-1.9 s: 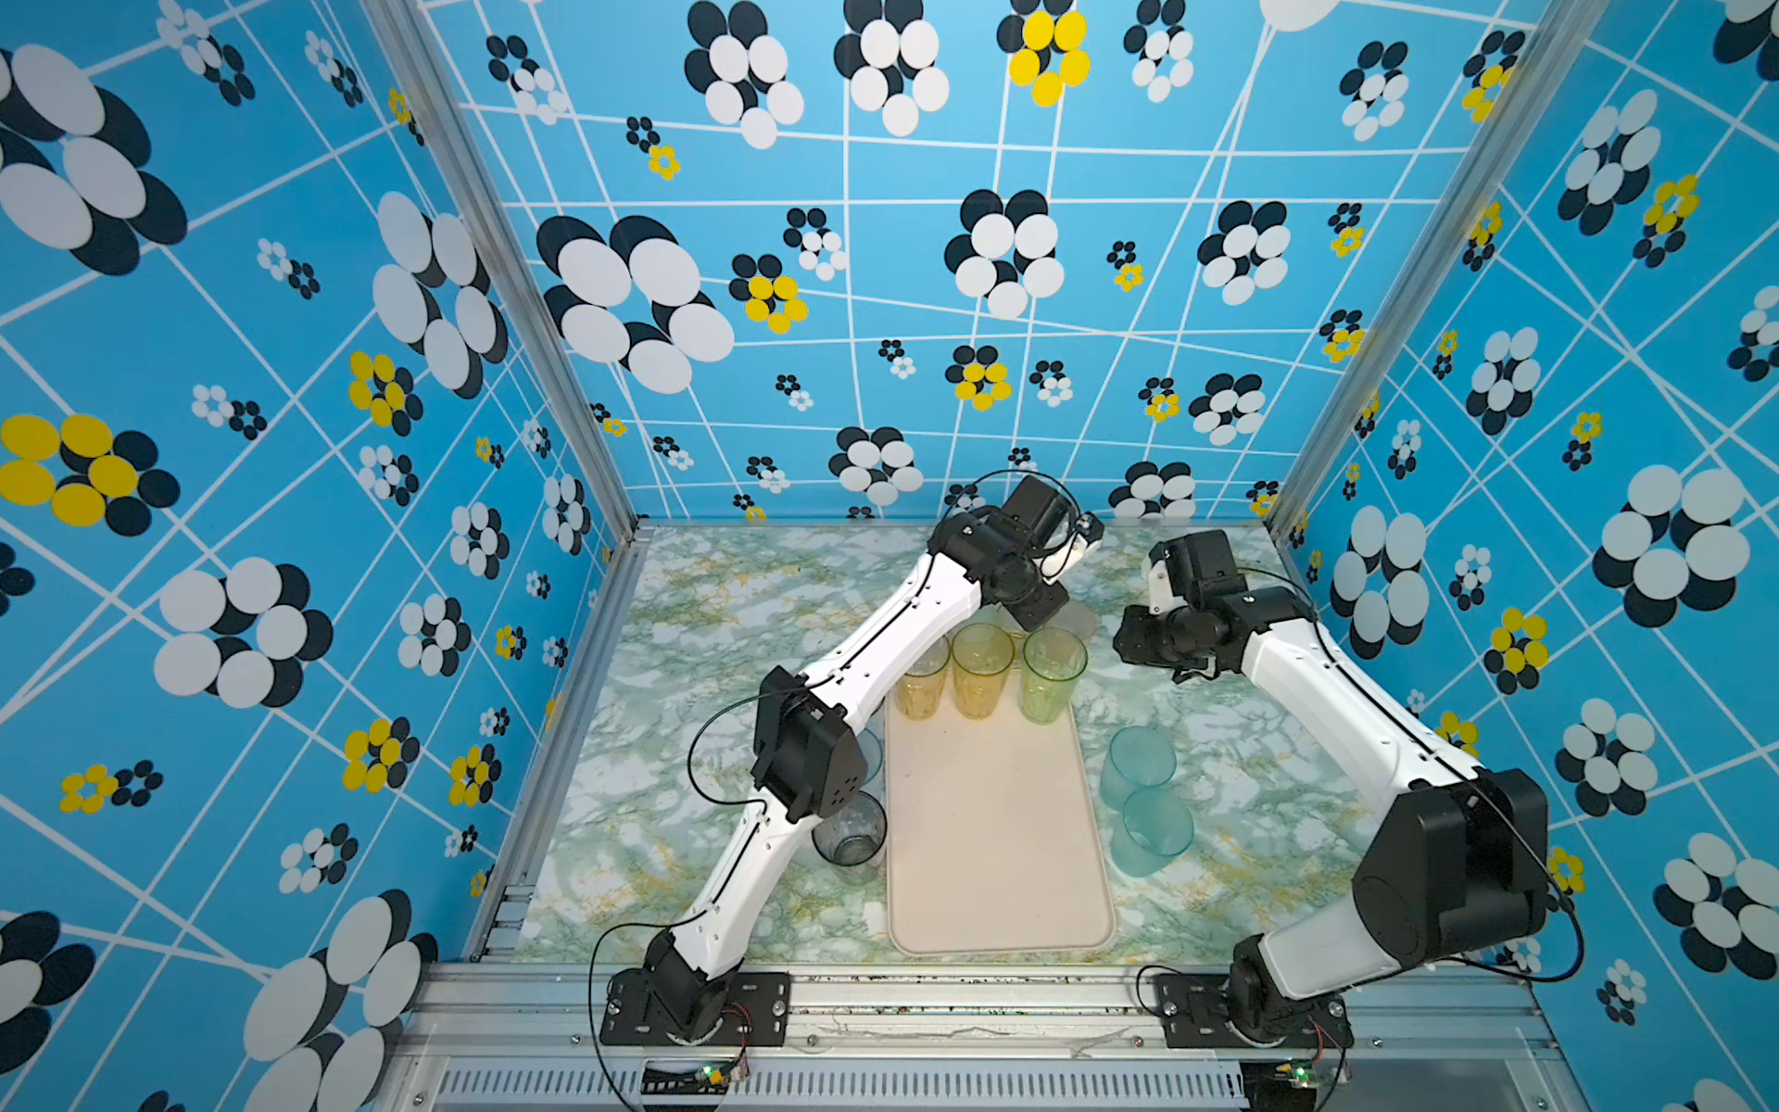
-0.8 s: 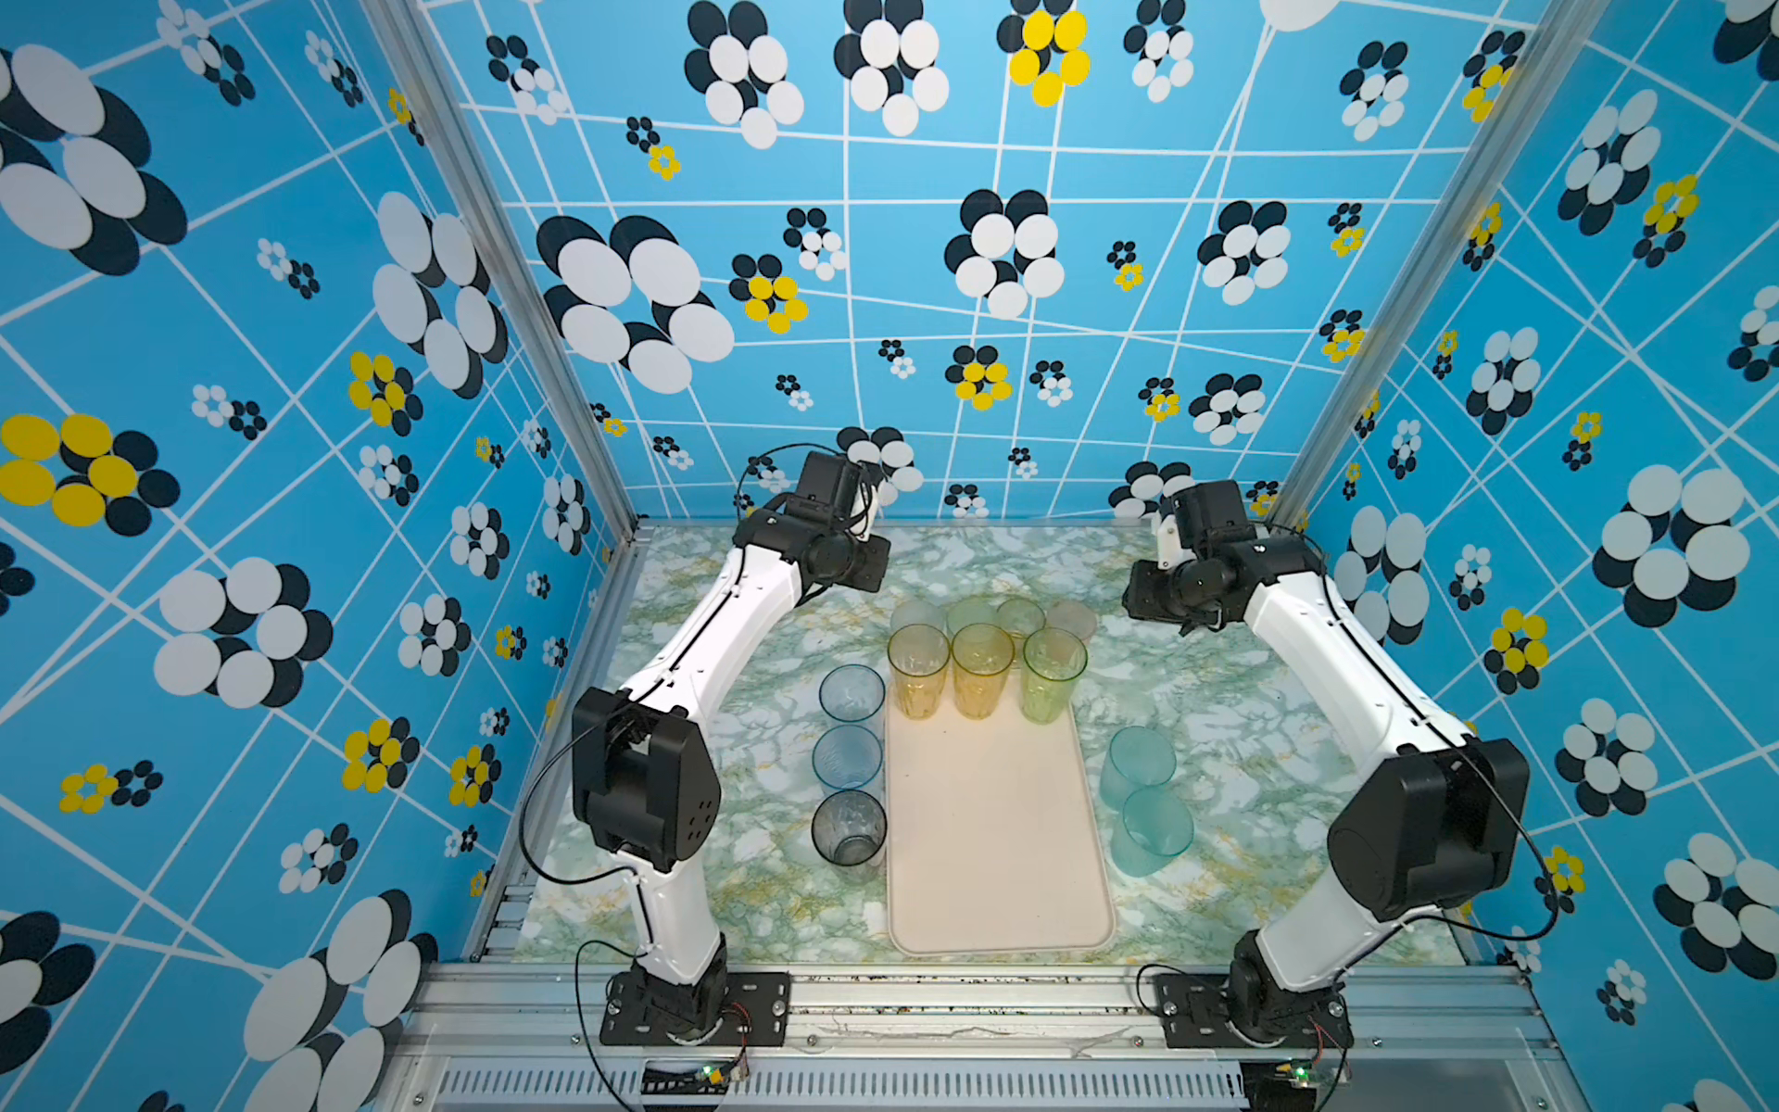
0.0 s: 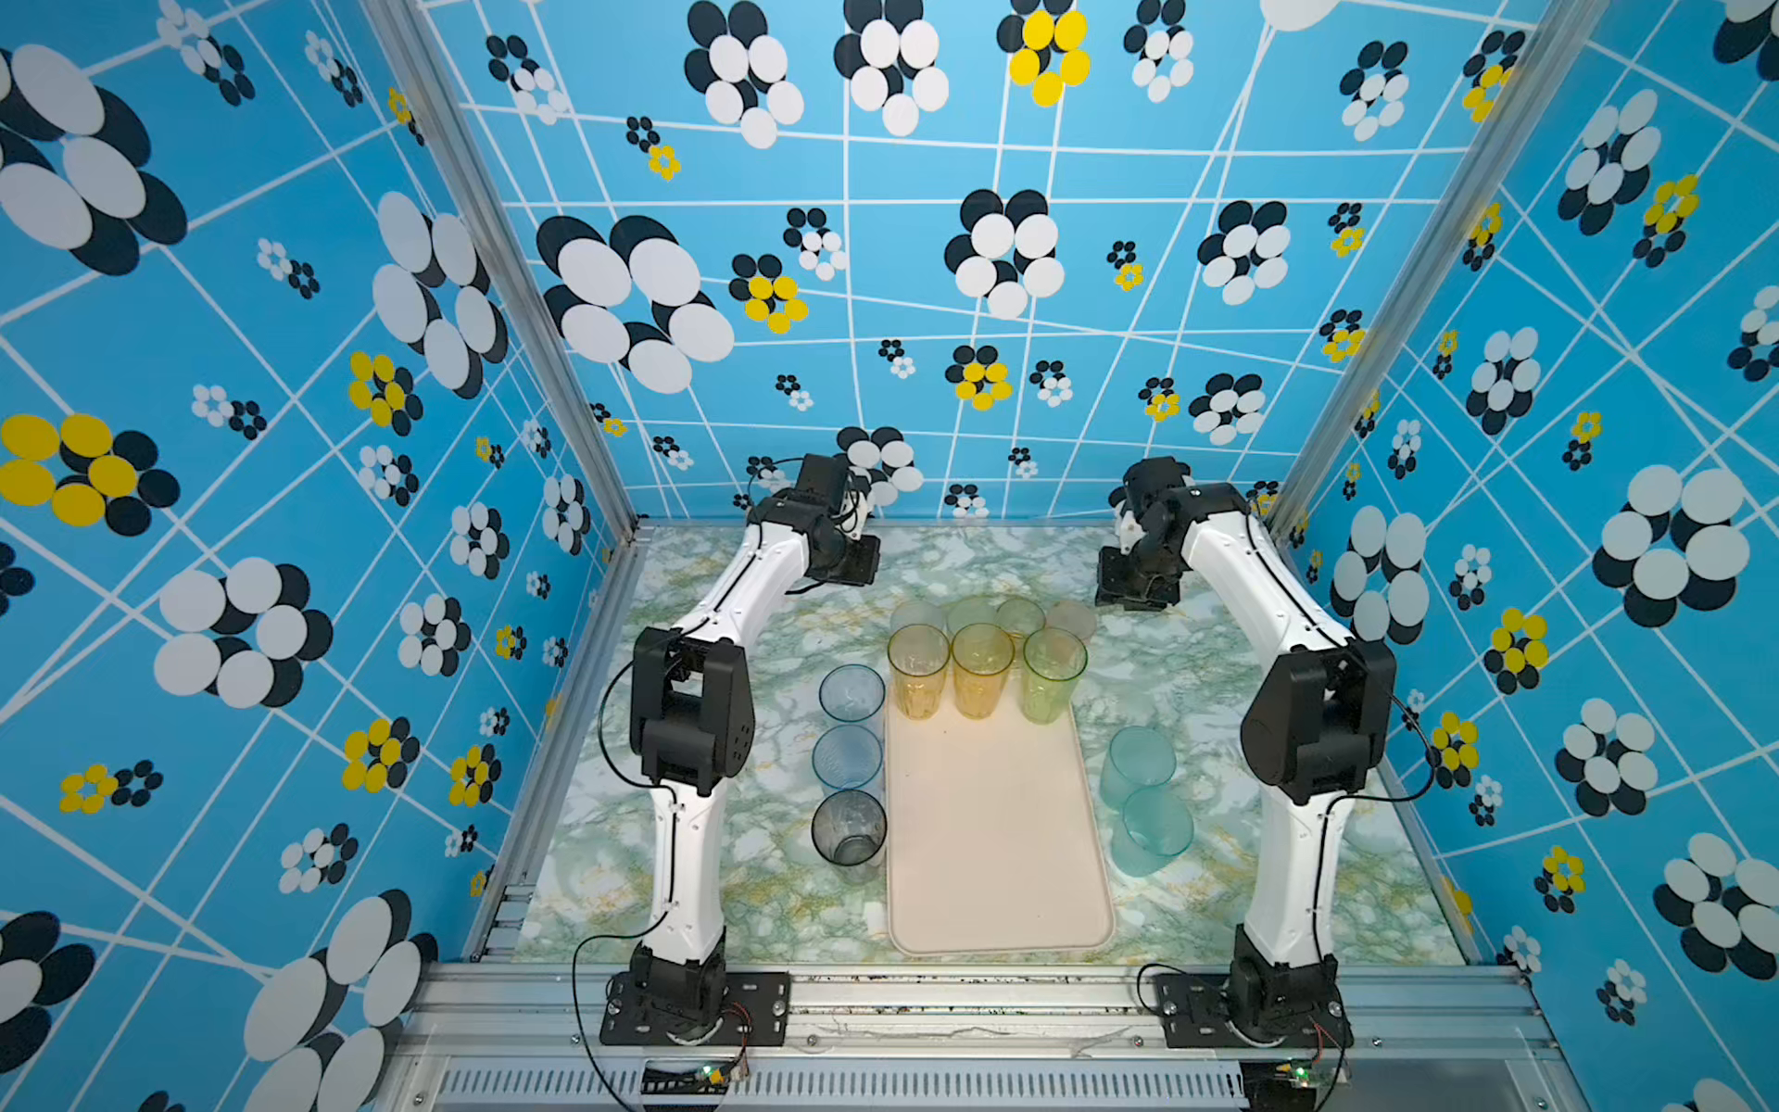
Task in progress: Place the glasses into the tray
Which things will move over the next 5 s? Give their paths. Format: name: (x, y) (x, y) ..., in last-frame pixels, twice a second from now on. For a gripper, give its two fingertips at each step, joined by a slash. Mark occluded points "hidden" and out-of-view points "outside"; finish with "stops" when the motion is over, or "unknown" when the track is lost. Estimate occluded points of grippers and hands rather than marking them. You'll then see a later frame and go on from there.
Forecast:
small pink glass: (1070, 628) (1070, 628) (1070, 628) (1070, 628) (1070, 628) (1070, 628) (1070, 628) (1095, 621) (1129, 612) (1158, 606) (1049, 749)
robot's left gripper: (867, 571)/(873, 572) (861, 575)/(868, 575) (856, 580)/(863, 580) (855, 578)/(862, 579) (853, 577)/(860, 577) (850, 575)/(857, 575) (846, 586)/(853, 586) (844, 585)/(851, 585) (838, 586)/(846, 586) (829, 582)/(836, 583) (844, 580)/(852, 581)
robot's right gripper: (1098, 602)/(1124, 606) (1096, 608)/(1121, 612) (1093, 608)/(1115, 612) (1089, 623)/(1107, 626) (1088, 615)/(1100, 617) (1087, 616)/(1095, 617) (1089, 621)/(1091, 622) (1103, 626)/(1104, 626) (1153, 611)/(1155, 611) (1209, 591)/(1211, 591) (1074, 740)/(1075, 739)

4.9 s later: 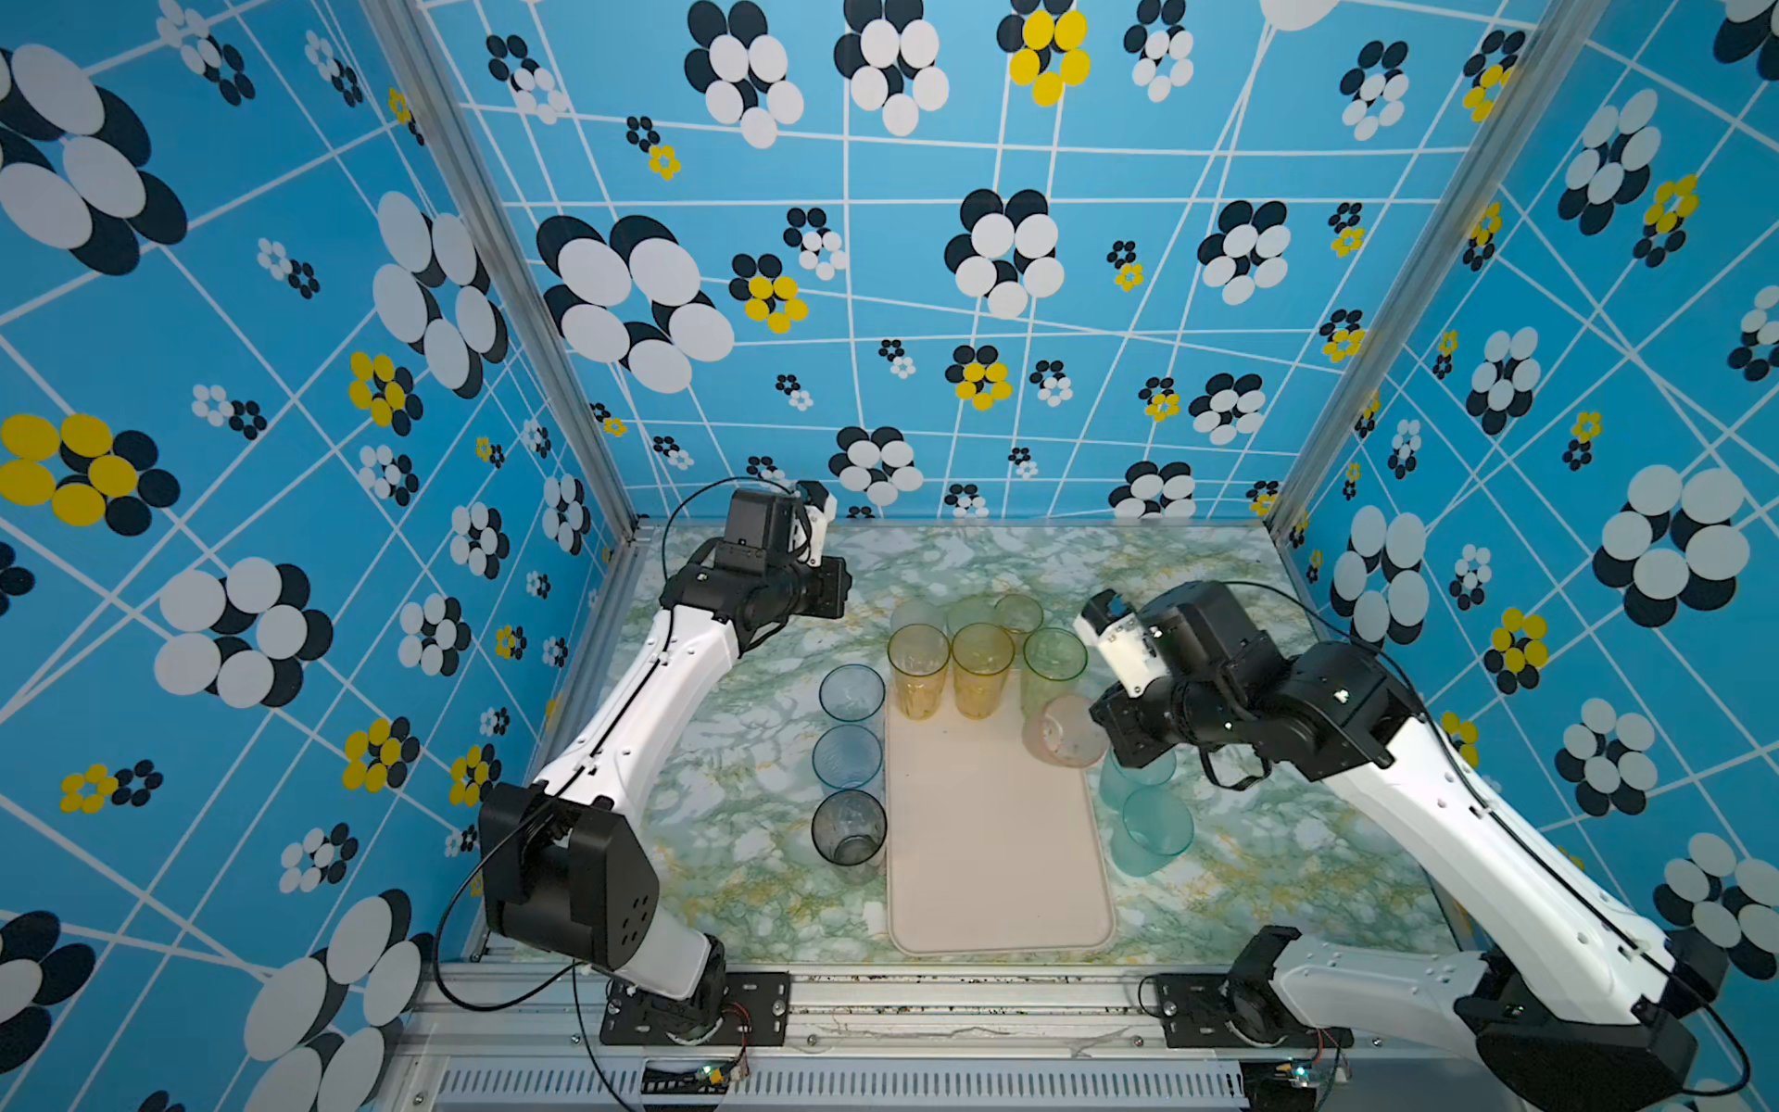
small pink glass: (1062, 731) (967, 865) (934, 895) stops
robot's right gripper: (1095, 714)/(1096, 714) (988, 839)/(989, 838) (953, 870)/(953, 869) (938, 869)/(939, 868) (940, 870)/(940, 869) (941, 879)/(947, 872) (938, 876)/(947, 864) (952, 803)/(964, 790) (1064, 629)/(1084, 626) (1064, 579)/(1086, 579) (1041, 588)/(1063, 587)

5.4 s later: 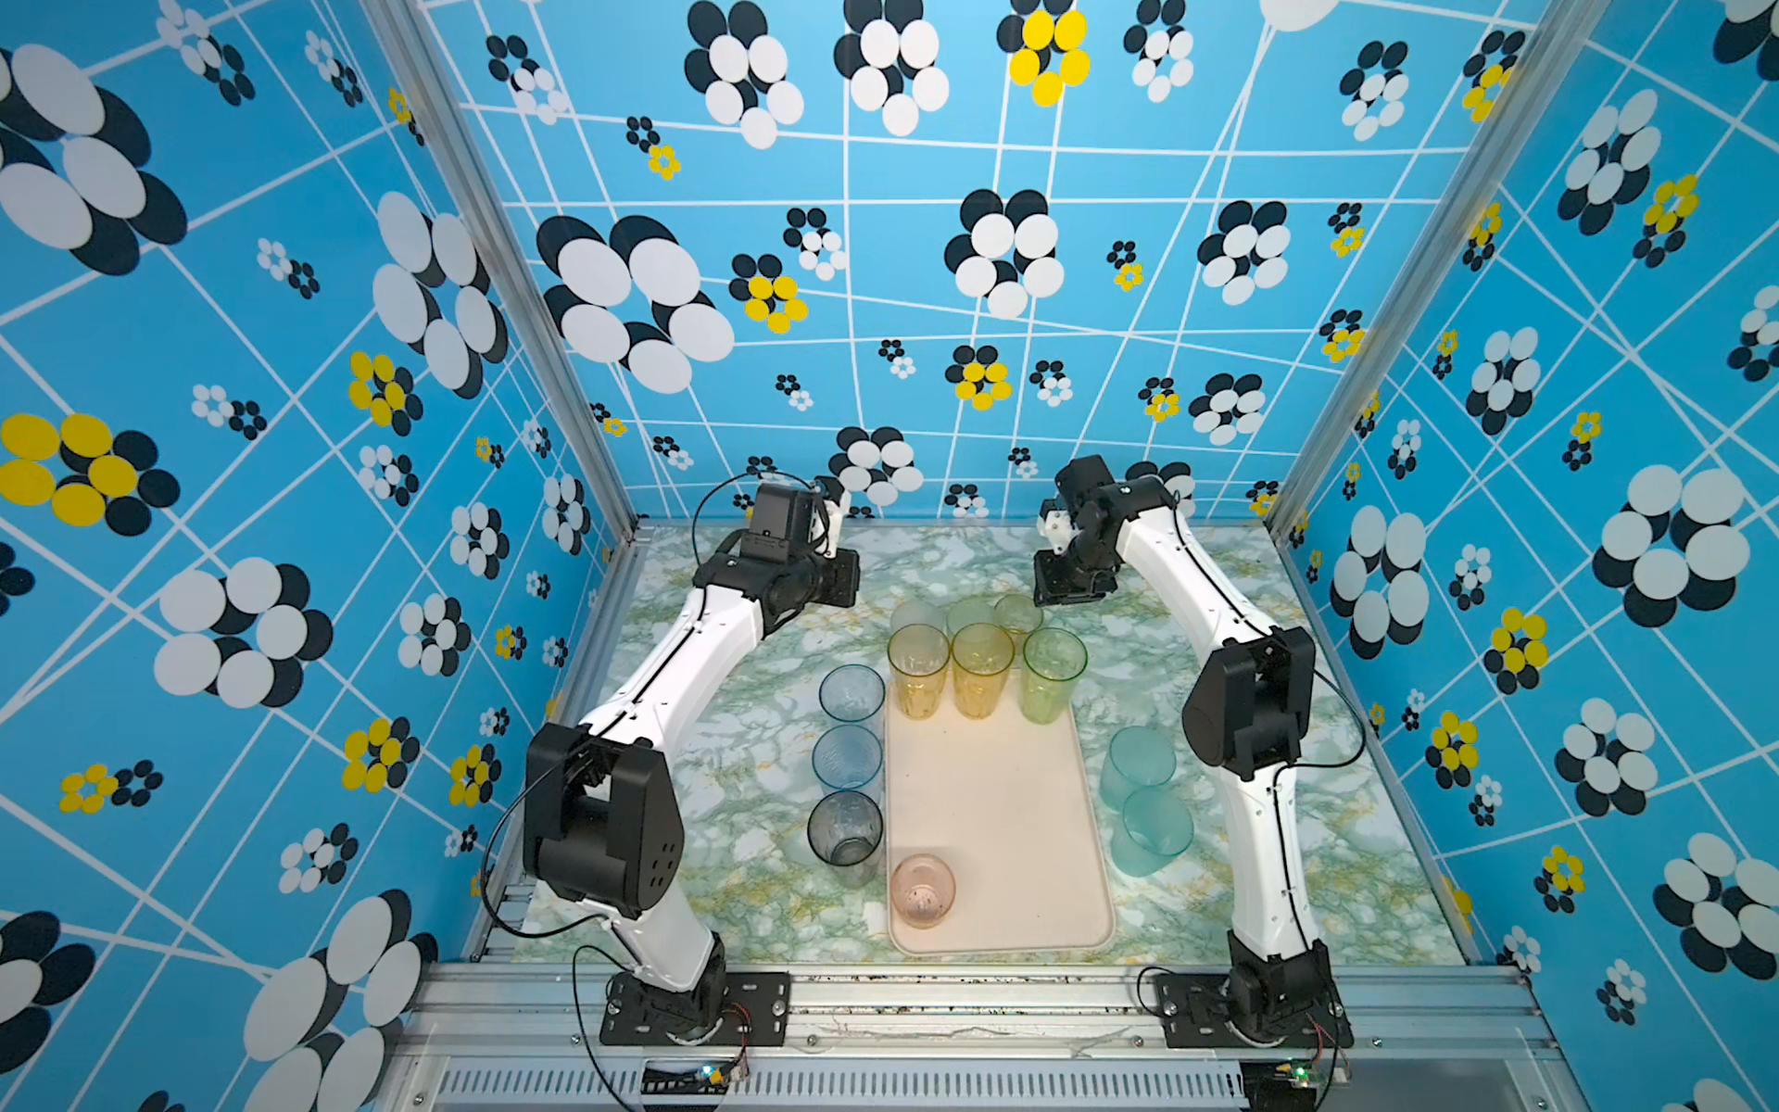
small amber glass: (1017, 617) (1017, 617) (1018, 615) (1019, 613) (1020, 612) (1051, 586) (1103, 584) (1086, 682) (1031, 822) (1005, 876) (997, 891)
robot's right gripper: (1037, 602)/(1061, 601) (1030, 603)/(1053, 602) (1030, 611)/(1048, 610) (1030, 618)/(1034, 617) (1038, 614)/(1041, 614) (1072, 583)/(1075, 583) (1127, 579)/(1130, 578) (1099, 670)/(1102, 668) (1042, 808)/(1045, 805) (1016, 853)/(1018, 850) (1015, 871)/(1017, 869)

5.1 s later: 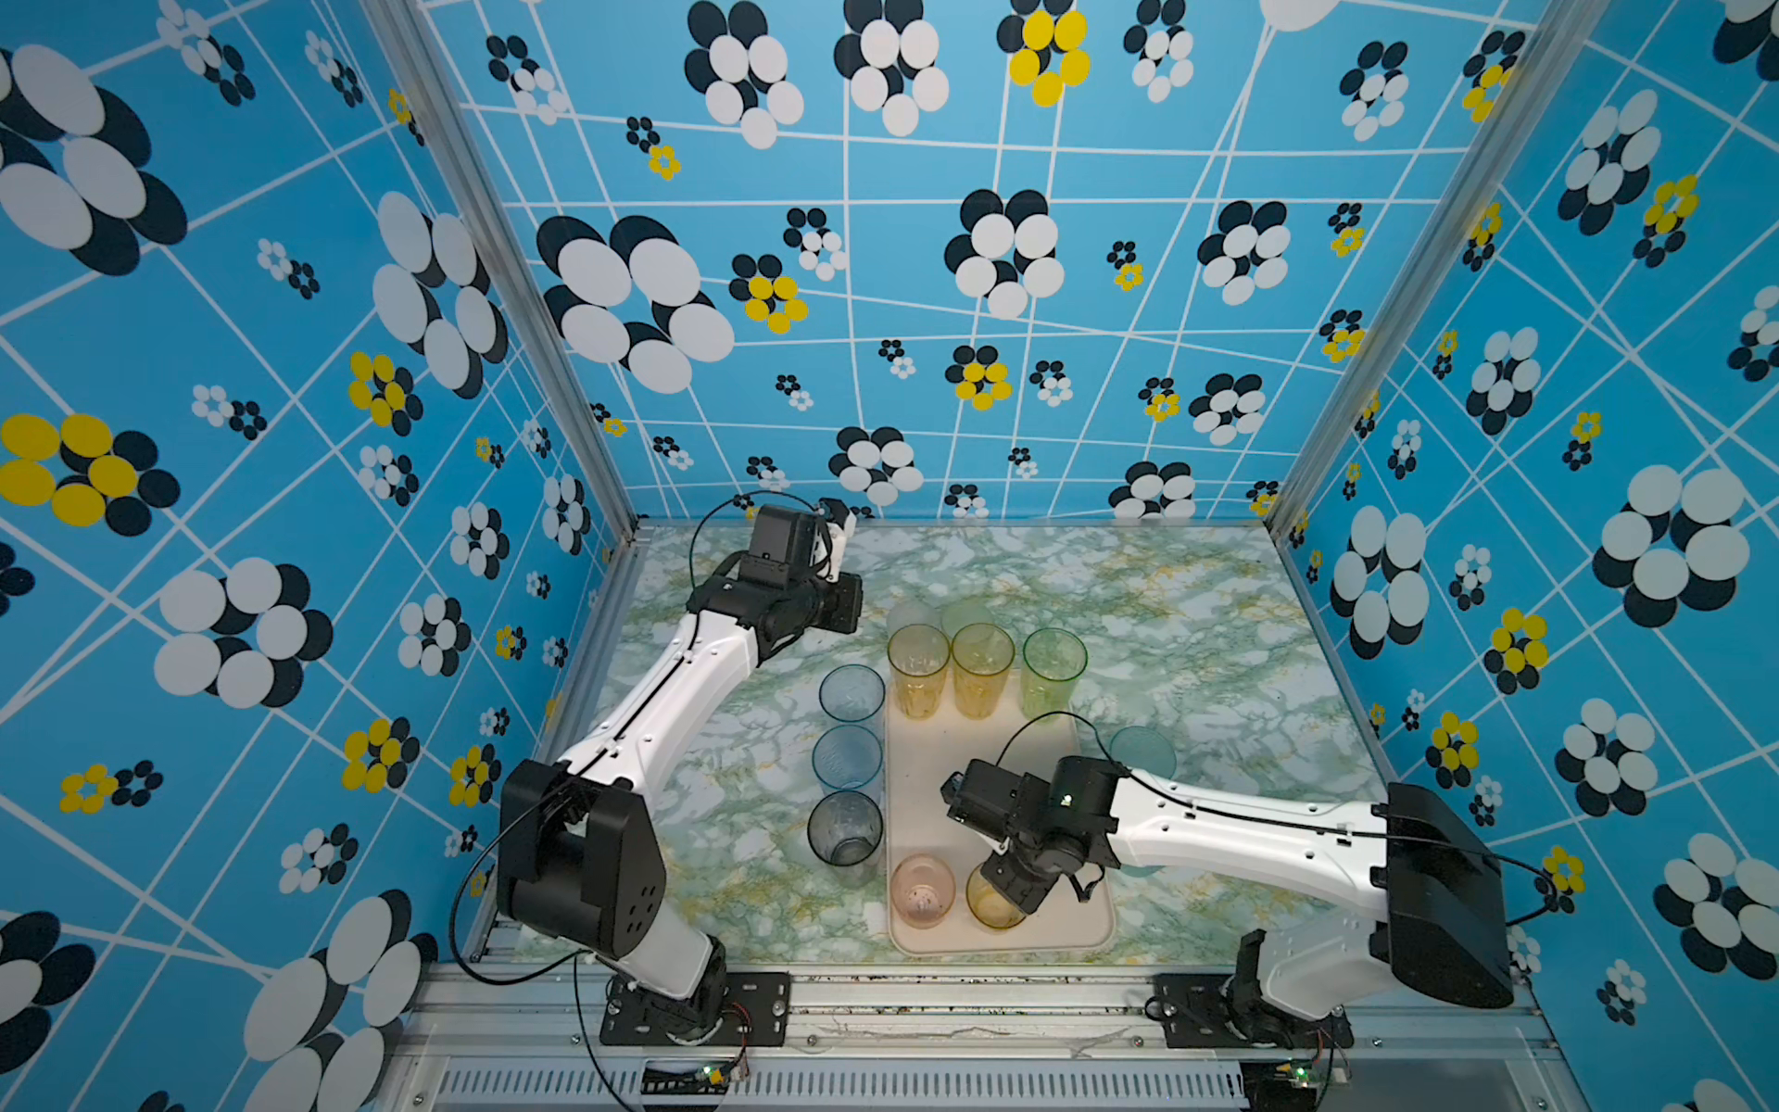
robot's left gripper: (853, 595)/(861, 596) (855, 595)/(863, 597) (856, 595)/(864, 597) (866, 535)/(875, 537) (918, 539)/(936, 544) (929, 574)/(946, 583) (881, 576)/(897, 582) (876, 614)/(892, 617) (851, 593)/(867, 595) (879, 575)/(895, 578) (880, 595)/(896, 599)
robot's right gripper: (1013, 874)/(1015, 871) (1008, 879)/(1014, 870) (1003, 883)/(1019, 864) (1029, 748)/(1061, 729) (1104, 615)/(1139, 614) (1092, 590)/(1125, 591) (1083, 586)/(1114, 586) (1085, 569)/(1118, 570) (1090, 560)/(1125, 564) (1083, 582)/(1117, 585) (1093, 572)/(1127, 575)

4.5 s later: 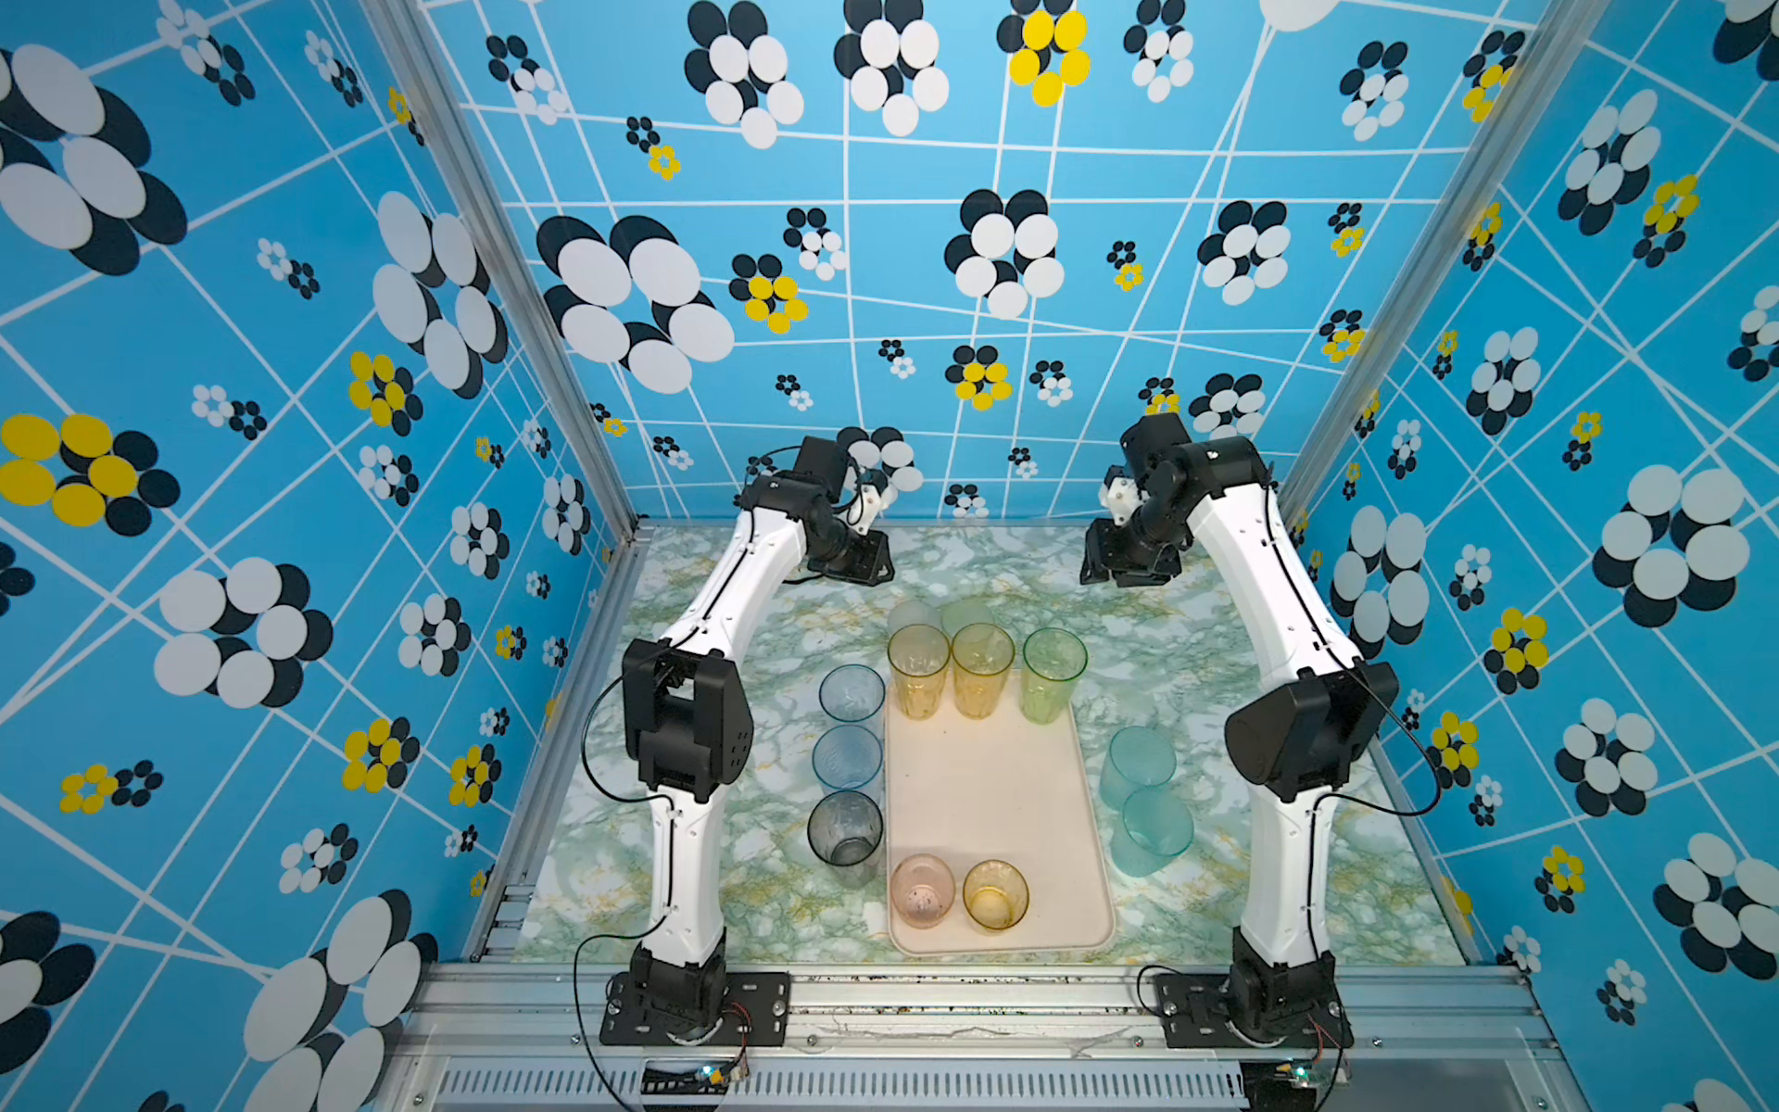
small clear glass: (915, 620) (915, 620) (915, 620) (915, 620) (915, 620) (915, 620) (906, 608) (884, 578) (862, 548) (906, 525) (1012, 720)
robot's left gripper: (876, 573)/(893, 575) (880, 594)/(896, 599) (881, 603)/(896, 607) (883, 608)/(896, 612) (888, 610)/(900, 614) (893, 610)/(899, 612) (895, 614)/(896, 615) (881, 609)/(881, 609) (836, 543)/(837, 543) (882, 499)/(883, 500) (1004, 684)/(1005, 685)
robot's right gripper: (1084, 580)/(1117, 583) (1092, 572)/(1127, 575) (1092, 580)/(1127, 583) (1092, 583)/(1127, 585) (1093, 584)/(1128, 584) (1093, 594)/(1127, 595) (1100, 602)/(1135, 603) (1104, 606)/(1139, 606) (1103, 600)/(1138, 601) (1119, 570)/(1155, 572) (1139, 537)/(1177, 543)

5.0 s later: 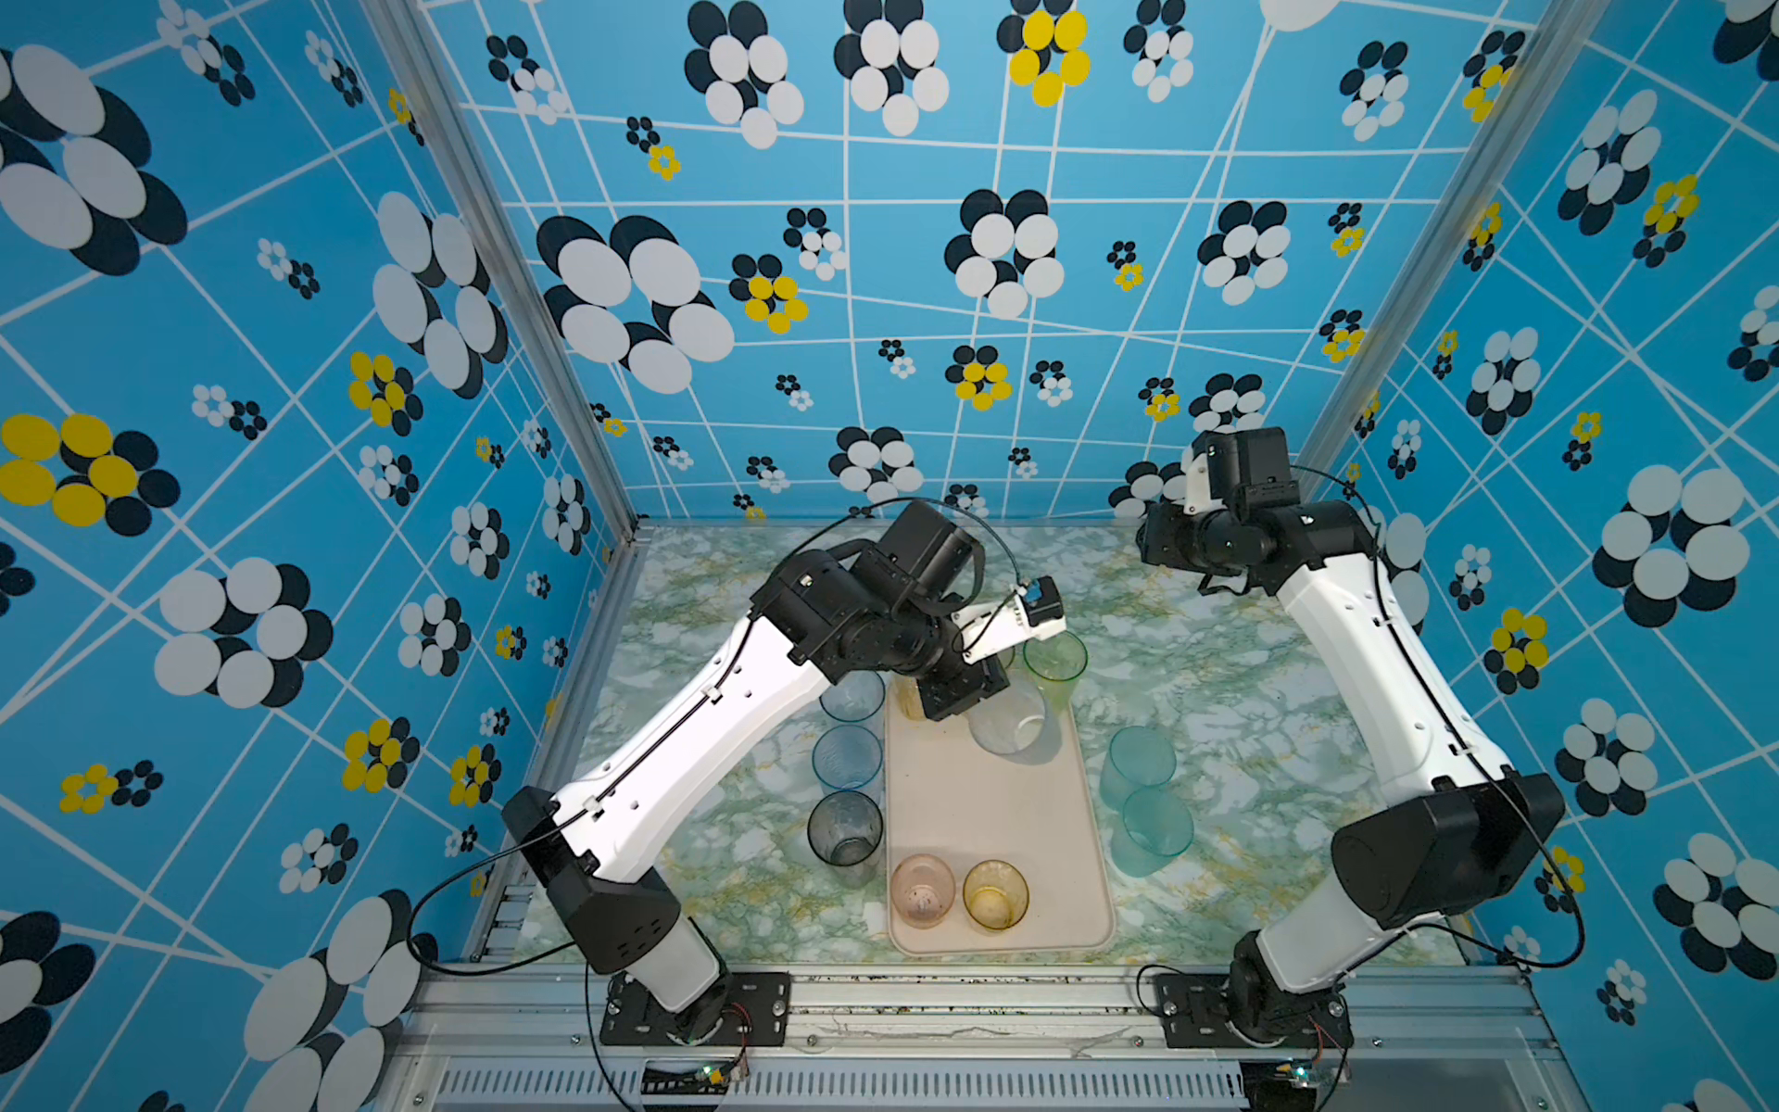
small clear glass: (1012, 720) (1065, 845) (1070, 878) stops
robot's left gripper: (1005, 684)/(1005, 685) (1068, 803)/(1068, 804) (1078, 840)/(1078, 841) (1085, 846)/(1085, 848) (1084, 855)/(1084, 856) (1082, 850)/(1081, 864) (1083, 845)/(1082, 869) (1083, 778)/(1083, 804) (961, 584)/(978, 602) (851, 552)/(872, 558) (831, 549)/(852, 553)
robot's right gripper: (1139, 537)/(1177, 543) (1129, 551)/(1165, 558) (1129, 551)/(1165, 558) (1123, 567)/(1159, 574) (1124, 570)/(1160, 577) (1126, 572)/(1161, 579) (1125, 574)/(1160, 580) (1125, 559)/(1160, 566) (1084, 537)/(1112, 540) (1003, 581)/(1029, 578) (988, 597)/(1013, 594)

